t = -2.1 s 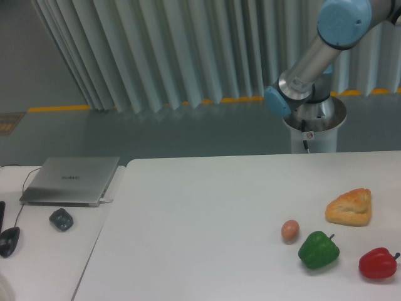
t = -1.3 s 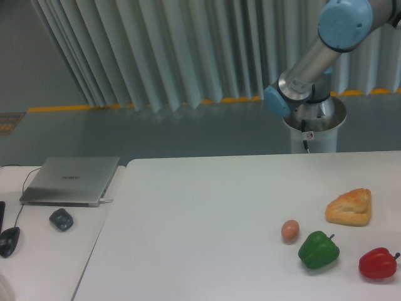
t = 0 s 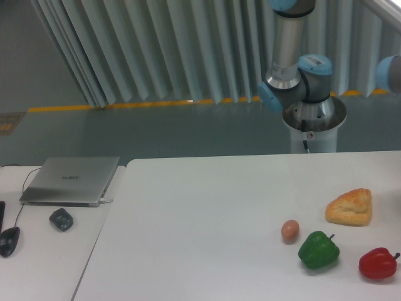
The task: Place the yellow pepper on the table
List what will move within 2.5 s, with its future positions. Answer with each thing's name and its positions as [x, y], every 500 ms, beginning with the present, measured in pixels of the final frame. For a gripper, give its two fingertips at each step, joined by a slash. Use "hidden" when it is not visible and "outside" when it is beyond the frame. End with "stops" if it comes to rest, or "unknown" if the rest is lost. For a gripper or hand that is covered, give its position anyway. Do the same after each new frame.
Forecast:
gripper: outside outside outside/[391, 215] outside/[381, 212] outside/[383, 202] outside

